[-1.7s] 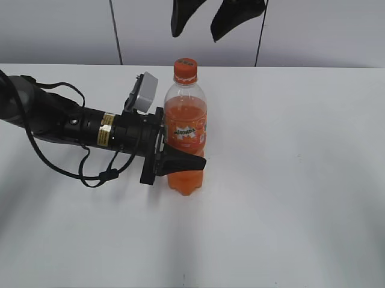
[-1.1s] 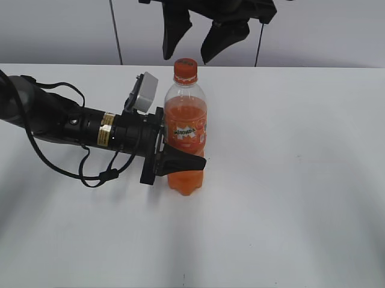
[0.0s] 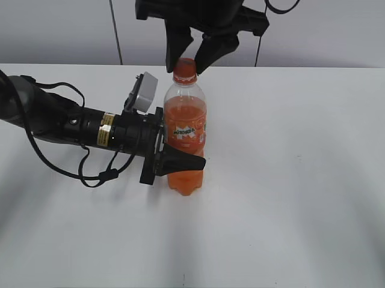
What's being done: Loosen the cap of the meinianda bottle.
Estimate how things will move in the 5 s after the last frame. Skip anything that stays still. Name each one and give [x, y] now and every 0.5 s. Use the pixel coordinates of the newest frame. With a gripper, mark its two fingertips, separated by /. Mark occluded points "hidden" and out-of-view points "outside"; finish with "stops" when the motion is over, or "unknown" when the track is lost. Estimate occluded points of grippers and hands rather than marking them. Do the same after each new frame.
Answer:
robot's right gripper: [170, 68]/[193, 70] [173, 70]/[192, 70] [174, 73]/[189, 67] [175, 77]/[182, 65] [176, 80]/[177, 65] [176, 79]/[177, 64] [176, 79]/[177, 64] [177, 77]/[178, 63] [178, 79]/[179, 64] stops

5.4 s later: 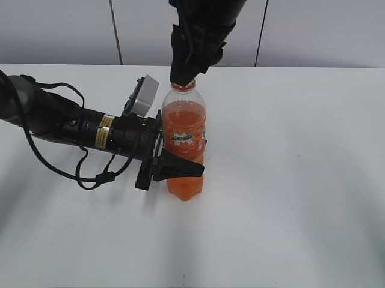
robot's right gripper: [176, 81]/[179, 65] [171, 78]/[174, 59] [170, 68]/[186, 50] [166, 56]/[201, 53] [163, 63]/[201, 66] [163, 69]/[200, 71] [167, 75]/[193, 76] [171, 77]/[190, 75] [171, 82]/[181, 71] [175, 85]/[176, 70] [175, 85]/[176, 70]

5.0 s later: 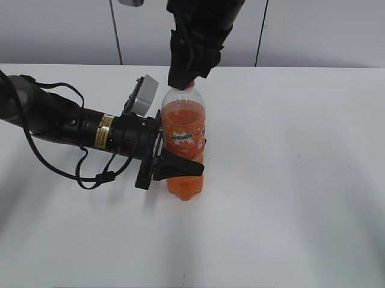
orange bottle cap: [183, 72] [184, 68] [183, 62] [215, 33] [293, 42] [333, 100] [332, 135] [326, 161] [324, 164] [321, 168] [320, 167]
robot's right gripper: [175, 85]/[176, 70] [175, 80]/[176, 65] [173, 71]/[174, 55] [206, 41]/[213, 26] [280, 46]/[293, 41] [322, 106]/[336, 104] [323, 137]/[337, 137] [316, 163]/[329, 163] [314, 165]/[327, 166] [312, 166]/[329, 167] [309, 157]/[332, 159]

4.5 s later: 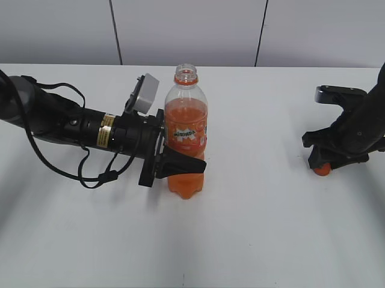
robot's left gripper: [207, 149]/[205, 166] [207, 149]/[205, 166] [207, 139]/[207, 161] [209, 111]/[208, 136] [209, 58]/[209, 89] outside outside outside/[34, 40] outside/[37, 65] outside/[8, 84] outside
robot's right gripper: [312, 166]/[329, 167] [309, 154]/[332, 156] [320, 114]/[346, 117] [325, 110]/[351, 113] [333, 82]/[360, 85] [337, 65]/[364, 70] [337, 63]/[364, 70] [340, 72]/[367, 80] [366, 86]/outside outside outside

